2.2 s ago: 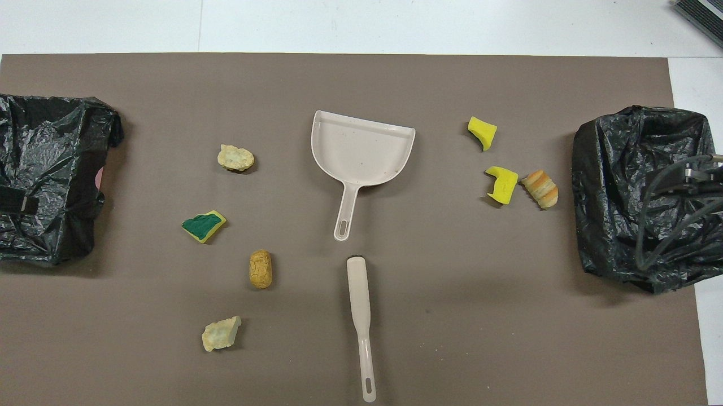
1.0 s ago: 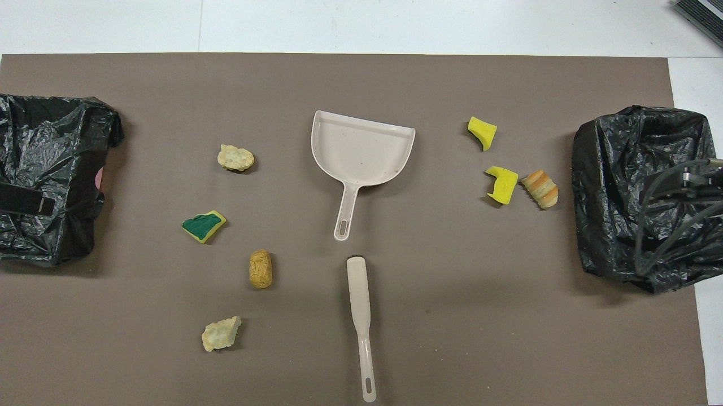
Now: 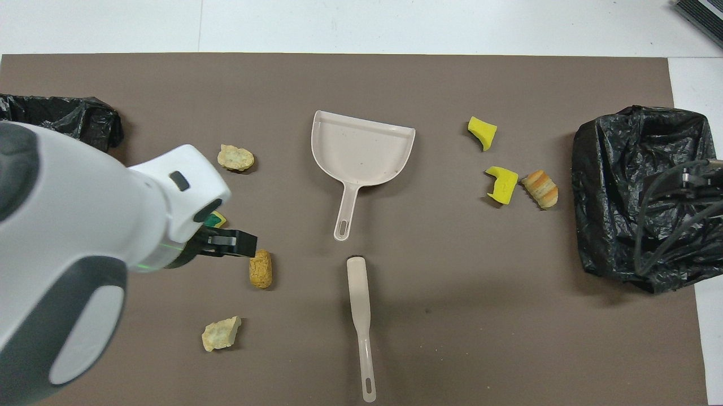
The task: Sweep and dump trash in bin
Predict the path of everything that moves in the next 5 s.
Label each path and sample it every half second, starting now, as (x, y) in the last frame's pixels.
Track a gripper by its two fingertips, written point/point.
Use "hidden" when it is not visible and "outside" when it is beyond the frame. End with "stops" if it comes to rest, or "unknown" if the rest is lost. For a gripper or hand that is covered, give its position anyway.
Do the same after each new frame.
beige hand brush: (361, 325) (361, 325) (361, 325) (361, 325) (361, 325) (361, 325) (362, 325) (348, 329) (295, 327) (232, 332) (212, 348)
robot's left gripper: (241, 247)/(180, 242) (324, 288)/(270, 284) (371, 322)/(323, 320) (379, 342)/(334, 340) (378, 349)/(335, 347) (382, 351)/(339, 348) (371, 349)/(351, 348) (365, 348)/(353, 347) (304, 342)/(290, 344) (241, 351)/(228, 355) (216, 366)/(204, 375)
robot's right gripper: (707, 210)/(644, 199) (707, 210)/(644, 199) (707, 210)/(644, 199) (707, 210)/(644, 199) (707, 210)/(644, 199) (707, 210)/(644, 199) (708, 210)/(644, 199) (702, 204)/(638, 196) (604, 189)/(550, 183) (472, 194)/(424, 183) (405, 210)/(363, 196)

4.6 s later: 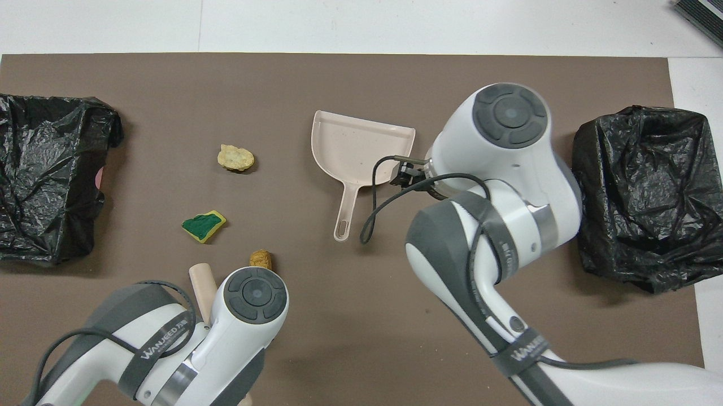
beige dustpan: (360, 160) (360, 160) (360, 160) (360, 161) (360, 160) (373, 160) (402, 166) (413, 193) (408, 219) (406, 227) (404, 227)
beige hand brush: (221, 335) (210, 351) (208, 357) (221, 330) (226, 282) (201, 254) (154, 242) (141, 215) (149, 197) (173, 197) (211, 208)
pale oval bread piece: (236, 158) (236, 158) (236, 158) (236, 158) (236, 158) (236, 158) (236, 158) (236, 158) (236, 158) (248, 157) (270, 156)
green and yellow sponge piece: (204, 227) (204, 227) (204, 227) (204, 227) (205, 217) (201, 197) (187, 186) (183, 171) (192, 165) (221, 171) (262, 186)
brown nugget: (261, 268) (261, 268) (261, 268) (263, 267) (270, 262) (277, 259) stops
robot's left gripper: (235, 354)/(221, 359) (215, 370)/(203, 379) (235, 369)/(225, 379) (248, 339)/(240, 350) (259, 291)/(250, 300) (216, 274)/(204, 280) (160, 266)/(146, 268) (142, 237)/(129, 236) (142, 220)/(130, 217) (161, 216)/(150, 211) (205, 230)/(195, 223)
robot's right gripper: (454, 198)/(407, 186) (398, 211)/(357, 197) (375, 218)/(334, 208) (374, 213)/(335, 204) (363, 213)/(348, 212) (393, 202)/(378, 204) (451, 208)/(438, 216) (482, 197)/(478, 211) (468, 201)/(470, 215) (464, 205)/(466, 220) (463, 210)/(464, 224)

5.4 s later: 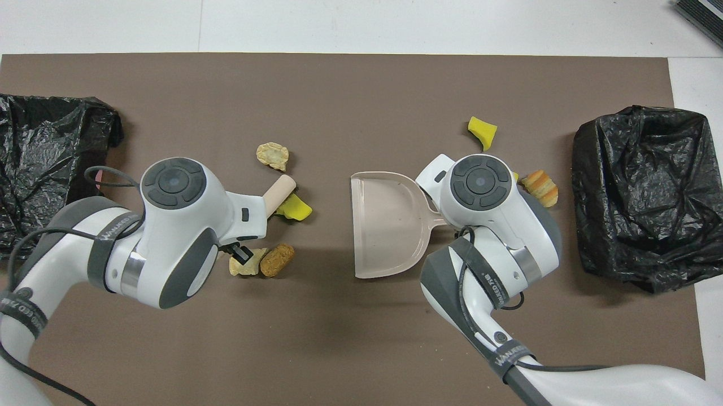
beige hand brush: (238, 226) (249, 256) (232, 278) (216, 291) (232, 284) (272, 274) (318, 272) (353, 266) (295, 217) (232, 183) (220, 181)
green and yellow sponge piece: (293, 208) (298, 223) (287, 220) (287, 220) (287, 220) (303, 217) (346, 215) (381, 217) stops
brown nugget: (277, 259) (277, 259) (277, 259) (277, 259) (281, 259) (312, 262) (359, 260) (396, 242) stops
pale croissant chunk: (246, 262) hidden hidden (246, 262) (246, 262) hidden (337, 252) (366, 245) stops
robot's left gripper: (232, 247)/(223, 239) (241, 278)/(230, 272) (233, 303)/(220, 303) (225, 312)/(212, 315) (243, 302)/(231, 306) (280, 292)/(268, 294) (324, 292)/(312, 292) (362, 288)/(349, 288) (313, 245)/(301, 246) (227, 198)/(215, 197) (213, 200)/(202, 198)

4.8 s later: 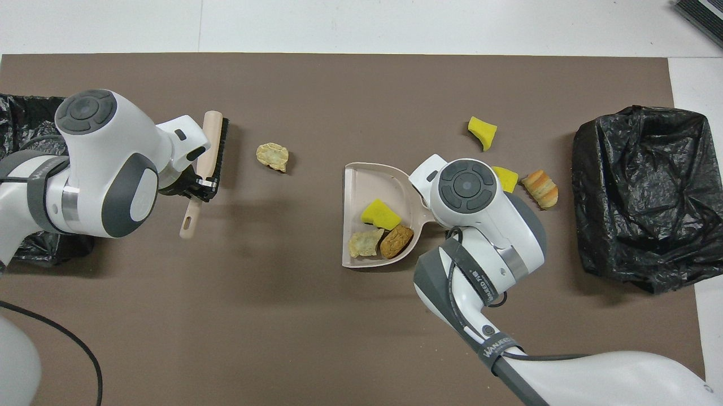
beige dustpan: (391, 215) (391, 215) (389, 215) (392, 212) (422, 202) (499, 189) (609, 189) (690, 200) (709, 201) (716, 202) (710, 195)
beige hand brush: (203, 173) (238, 190) (296, 229) (316, 254) (297, 281) (310, 334) (337, 372) (336, 377) (338, 382) stops
pale oval bread piece: (272, 157) (275, 158) (332, 175) (367, 181) (395, 171) (465, 159) (565, 158) (654, 171) (653, 178) (658, 201) (667, 202)
green and yellow sponge piece: (381, 215) (381, 215) (380, 213) (383, 209) (413, 199) (490, 186) (594, 187) (685, 199) (696, 200) (689, 207) (688, 202)
brown nugget: (396, 241) (396, 241) (394, 241) (396, 238) (428, 229) (511, 217) (619, 217) (707, 230) (712, 229) (664, 248) (665, 251)
pale croissant chunk: (365, 244) (365, 244) (364, 243) (366, 239) (397, 230) (477, 221) (583, 222) (673, 234) (675, 233) (639, 238) (630, 240)
robot's left gripper: (206, 196)/(194, 194) (237, 213)/(226, 210) (297, 257)/(287, 252) (319, 270)/(308, 266) (294, 302)/(280, 299) (315, 356)/(302, 356) (346, 399)/(333, 400) (343, 404)/(331, 405) outside outside (357, 364)/(321, 366)
robot's right gripper: (451, 208)/(450, 222) (451, 208)/(450, 222) (448, 207)/(448, 221) (449, 207)/(449, 221) (478, 192)/(478, 206) (568, 167)/(571, 182) (684, 167)/(688, 183) outside outside outside outside

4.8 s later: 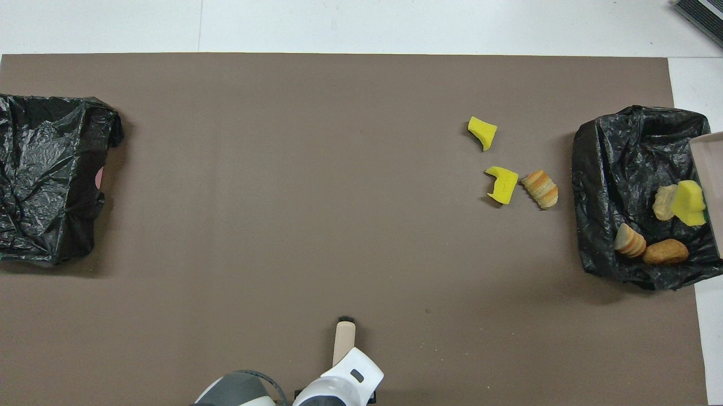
beige dustpan: (720, 197) (690, 190) (639, 173) (543, 167) (441, 169) (373, 177) (359, 181) stops
green and yellow sponge piece: (688, 202) hidden hidden hidden (636, 194) stops
robot's left gripper: (352, 390)/(326, 392) (334, 304)/(289, 302) (246, 235)/(196, 227) (182, 210)/(124, 200) (142, 198)/(80, 186) (108, 193)/(44, 186) (85, 190)/(21, 187) stops
robot's right gripper: outside outside outside/(714, 225) (599, 220)/(583, 227) (463, 225)/(448, 227) (367, 233)/(353, 232) (369, 230)/(342, 228) (367, 258)/(323, 253) (347, 329)/(302, 324) outside outside

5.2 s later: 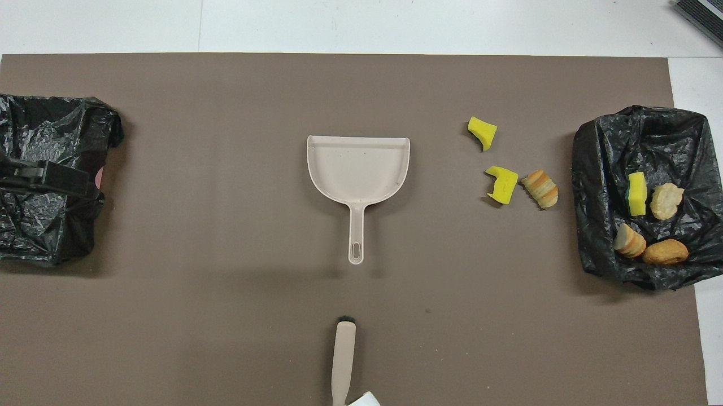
beige hand brush: (341, 386) (342, 386) (348, 373) (391, 346) (455, 288) (517, 238) (556, 202) (559, 189) (549, 192) (527, 201) (500, 204)
notched yellow sponge piece: (502, 185) (502, 185) (502, 185) (502, 185) (502, 185) (502, 185) (502, 185) (502, 185) (501, 185) (486, 189) (452, 200)
orange striped croissant piece: (540, 188) (540, 188) (540, 188) (540, 188) (540, 188) hidden hidden hidden hidden hidden (479, 200)
robot's left gripper: (86, 190)/(22, 187) (86, 190)/(22, 187) (86, 190)/(22, 187) (119, 190)/(55, 184) (238, 194)/(182, 184) (325, 214)/(277, 207) (376, 230)/(332, 226) (370, 229)/(328, 226) (370, 228)/(330, 225) (360, 228)/(341, 226) (349, 225)/(335, 222)
robot's right gripper: outside outside outside (380, 396)/(367, 391) (459, 318)/(445, 314) (525, 266)/(511, 265) (581, 220)/(567, 223) (579, 207)/(567, 210) (569, 210)/(556, 213) (532, 222)/(520, 224) (504, 226)/(492, 227)

